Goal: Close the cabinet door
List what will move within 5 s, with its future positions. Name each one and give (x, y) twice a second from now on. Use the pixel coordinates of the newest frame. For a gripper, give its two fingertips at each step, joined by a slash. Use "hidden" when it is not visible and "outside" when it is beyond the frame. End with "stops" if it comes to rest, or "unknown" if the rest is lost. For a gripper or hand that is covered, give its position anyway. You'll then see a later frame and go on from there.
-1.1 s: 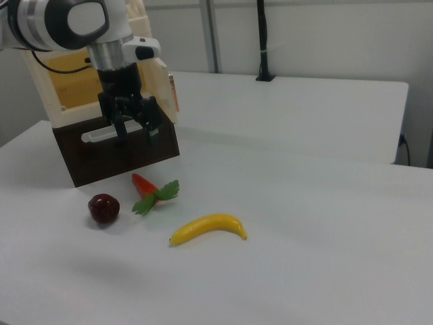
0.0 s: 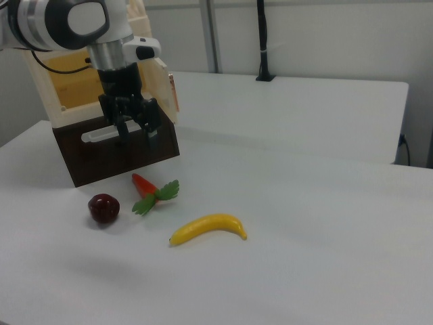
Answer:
cream cabinet door with orange handle: (159, 81) (159, 81) (159, 81) (159, 81) (159, 81) (150, 81) (138, 83) (127, 84) (113, 80) (100, 76) (98, 76)
gripper: (161, 144)/(135, 139) (151, 147)/(147, 146) (158, 132)/(157, 132) (179, 75)/(179, 75) (189, 51)/(189, 51) (192, 68)/(192, 68) (172, 65)/(172, 65) (142, 67)/(142, 67) (96, 65)/(96, 64) (92, 66)/(91, 66) (79, 69)/(79, 69)

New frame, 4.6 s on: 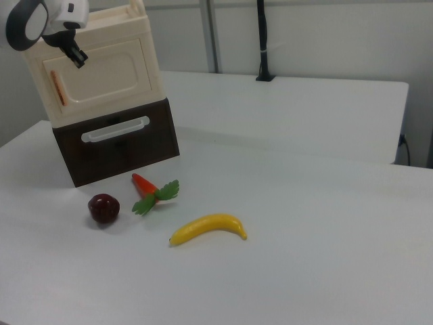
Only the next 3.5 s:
gripper: (92, 66)/(91, 66) (79, 68)/(79, 68) (76, 66)/(75, 66) (76, 62)/(76, 62) (88, 69)/(88, 69) (127, 97)/(126, 97) (139, 136)/(139, 136) (146, 146)/(135, 145)

